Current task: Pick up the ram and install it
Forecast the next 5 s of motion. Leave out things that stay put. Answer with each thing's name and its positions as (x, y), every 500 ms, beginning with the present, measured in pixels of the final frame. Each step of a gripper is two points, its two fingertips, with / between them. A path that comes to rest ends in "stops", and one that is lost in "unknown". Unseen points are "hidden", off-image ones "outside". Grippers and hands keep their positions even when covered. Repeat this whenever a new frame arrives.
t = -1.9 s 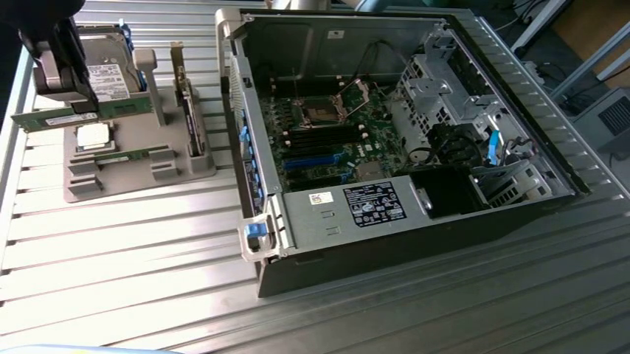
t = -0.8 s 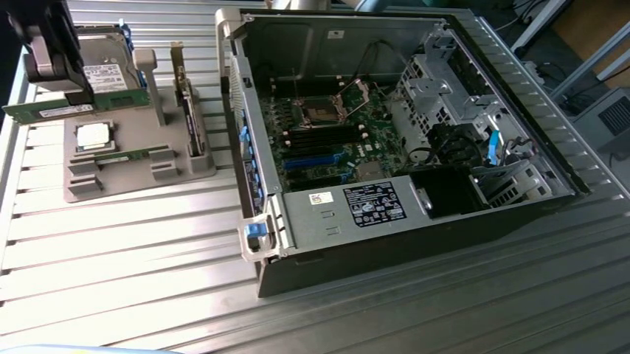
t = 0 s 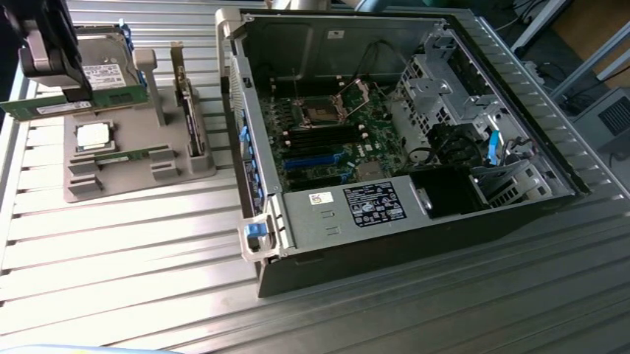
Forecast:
green RAM stick: (76, 103) (75, 103) (74, 101) (73, 99) (71, 96) (69, 93) (67, 89) (64, 85) (62, 82) (60, 80) (59, 77)
gripper: (81, 94)/(81, 95) (80, 93)/(80, 94) (80, 91)/(80, 93) (78, 89)/(78, 91) (78, 88)/(78, 89) (76, 84)/(76, 86) (73, 80)/(73, 82) (70, 74)/(70, 75) (68, 71)/(68, 72) (67, 68)/(67, 70) (66, 66)/(66, 68)

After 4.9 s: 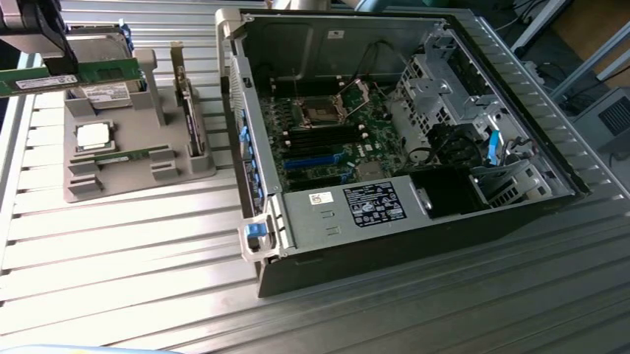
green RAM stick: (59, 78) (57, 75) (58, 72) (62, 72) (71, 72) (79, 72) (89, 71) (98, 71) (107, 71) (117, 70) (126, 70)
gripper: (66, 66)/(66, 68) (64, 62)/(64, 64) (63, 60)/(63, 62) (65, 60)/(66, 62) (74, 60)/(74, 61) (82, 59)/(82, 61) (92, 59)/(93, 61) (103, 59)/(103, 61) (110, 59)/(111, 61) (119, 59)/(119, 60) (129, 58)/(129, 60)

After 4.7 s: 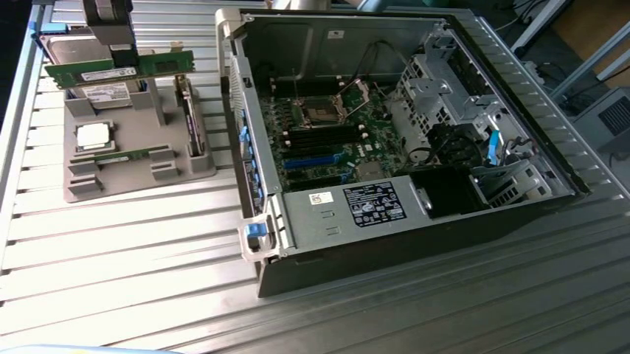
green RAM stick: (121, 70) (128, 70) (136, 70) (143, 70) (151, 70) (157, 70) (162, 70) (167, 69) (172, 69) (177, 69) (181, 69)
gripper: (123, 59)/(124, 60) (133, 58)/(133, 60) (140, 58)/(140, 60) (147, 58)/(147, 60) (152, 58)/(153, 60) (160, 58)/(161, 60) (166, 58)/(166, 60) (171, 58)/(171, 60) (175, 58)/(175, 60) (179, 58)/(179, 60) (183, 58)/(184, 60)

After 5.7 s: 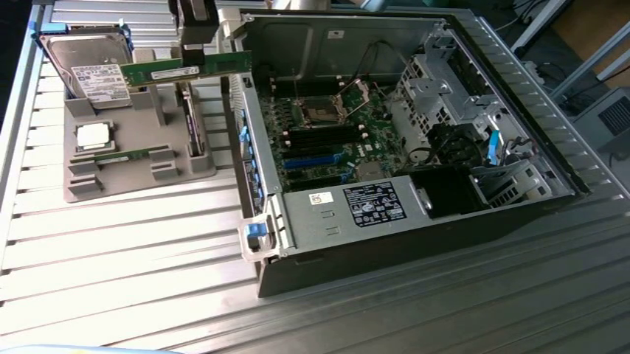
green RAM stick: (187, 69) (191, 69) (194, 68) (199, 68) (205, 68) (211, 68) (217, 68) (223, 69) (230, 69) (239, 70) (248, 70)
gripper: (189, 58)/(190, 60) (194, 58)/(195, 60) (197, 58)/(198, 60) (202, 58)/(202, 60) (207, 58)/(208, 60) (214, 58)/(214, 60) (220, 59)/(220, 60) (223, 59)/(224, 61) (233, 60)/(233, 61) (239, 60)/(240, 61) (248, 60)/(249, 61)

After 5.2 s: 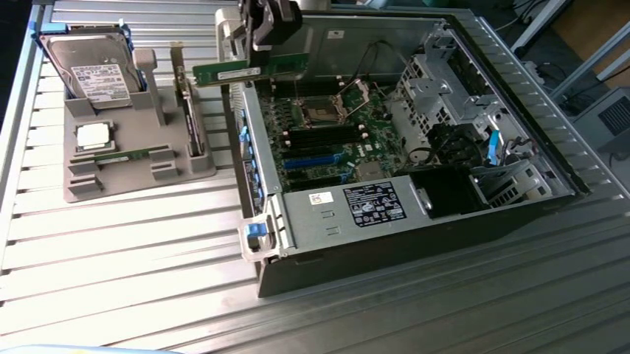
green RAM stick: (251, 70) (261, 70) (271, 70) (278, 69) (284, 69) (289, 69) (295, 69) (302, 69) (309, 69) (316, 69) (325, 69)
gripper: (252, 60)/(252, 61) (261, 60)/(262, 61) (271, 60)/(272, 61) (279, 60)/(280, 61) (286, 60)/(287, 61) (290, 59)/(291, 61) (295, 59)/(296, 61) (303, 59)/(304, 61) (312, 59)/(313, 60) (318, 59)/(319, 60) (327, 59)/(328, 60)

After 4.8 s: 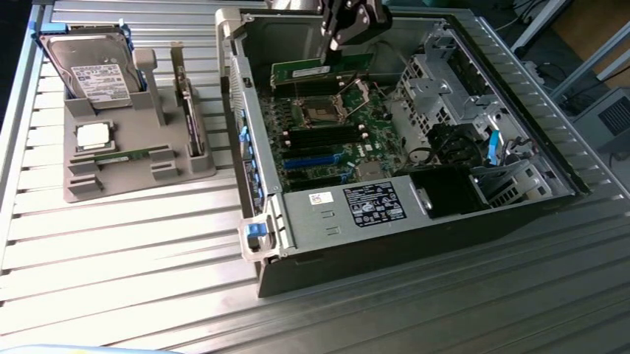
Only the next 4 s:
green RAM stick: (322, 69) (330, 69) (340, 69) (353, 69) (365, 68) (378, 68) (391, 67) (405, 67) (405, 67)
gripper: (323, 59)/(324, 60) (332, 58)/(333, 60) (341, 58)/(342, 60) (354, 58)/(354, 60) (364, 58)/(365, 60) (381, 58)/(383, 60) (397, 58)/(398, 59) (408, 58)/(409, 59) (408, 58)/(409, 59)

